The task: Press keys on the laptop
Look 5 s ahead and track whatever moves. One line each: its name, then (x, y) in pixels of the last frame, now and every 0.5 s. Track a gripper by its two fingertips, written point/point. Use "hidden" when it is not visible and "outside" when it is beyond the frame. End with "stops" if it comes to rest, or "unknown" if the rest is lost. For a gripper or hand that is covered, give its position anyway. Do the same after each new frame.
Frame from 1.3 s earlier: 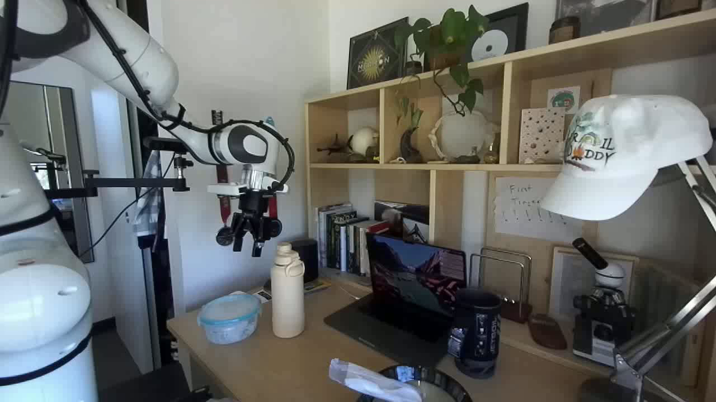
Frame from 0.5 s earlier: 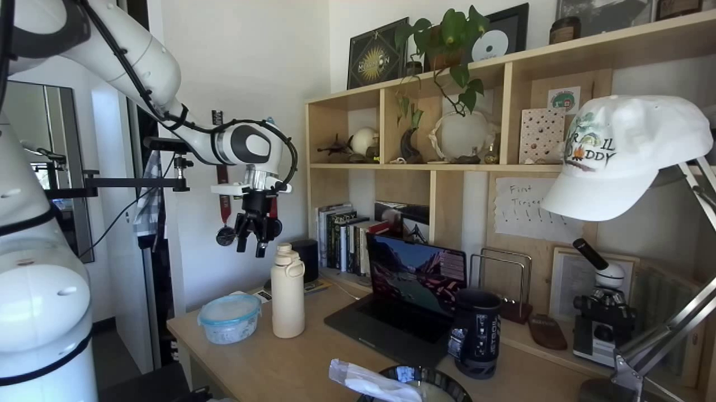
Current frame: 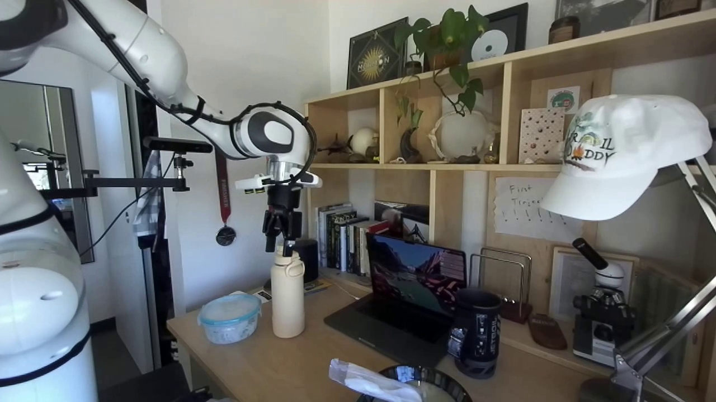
gripper: (287, 257)/(271, 252) (328, 270)/(309, 263) (348, 285)/(326, 276) (349, 285)/(327, 276) (367, 299)/(344, 288) (383, 309)/(362, 301) (390, 312)/(384, 310) (406, 315)/(406, 315) (421, 315)/(421, 315) (432, 317)/(432, 317) (437, 318)/(437, 318)

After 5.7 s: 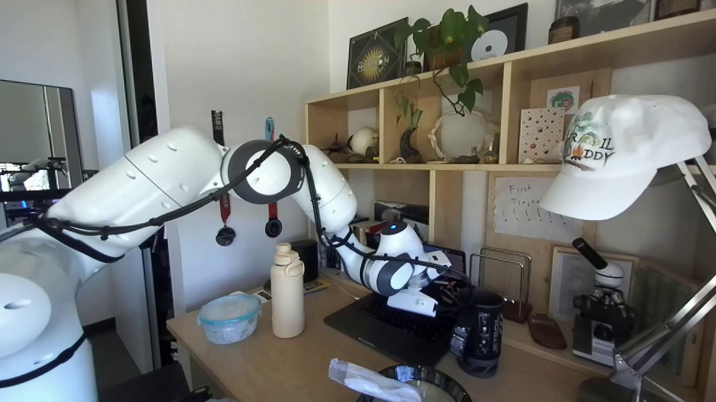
gripper: (444, 319)/(444, 319) (447, 322)/(447, 322) (449, 322)/(448, 322) (449, 322)/(448, 322) (449, 322)/(449, 322) (446, 315)/(446, 315) (427, 312)/(427, 312) (405, 312)/(404, 312) (396, 315)/(396, 315) (393, 320)/(392, 320) (391, 324)/(391, 324)

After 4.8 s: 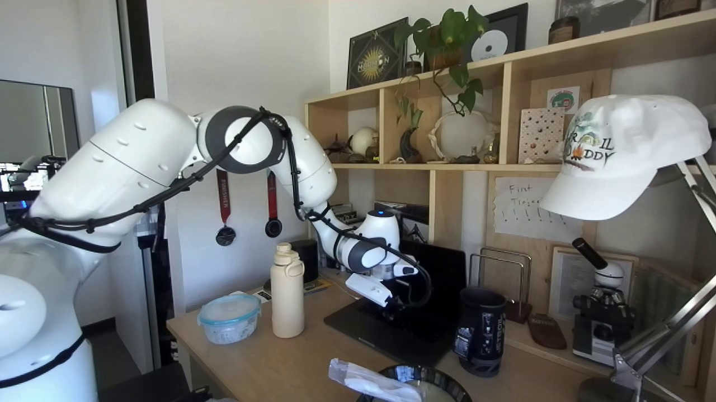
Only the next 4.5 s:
gripper: (391, 324)/(391, 324) (391, 323)/(391, 323) (393, 317)/(392, 317) (391, 317)/(391, 317) (390, 320)/(390, 320) (389, 318)/(389, 318) (388, 310)/(387, 310) (383, 289)/(383, 289) (377, 252)/(377, 252) (382, 221)/(381, 221)

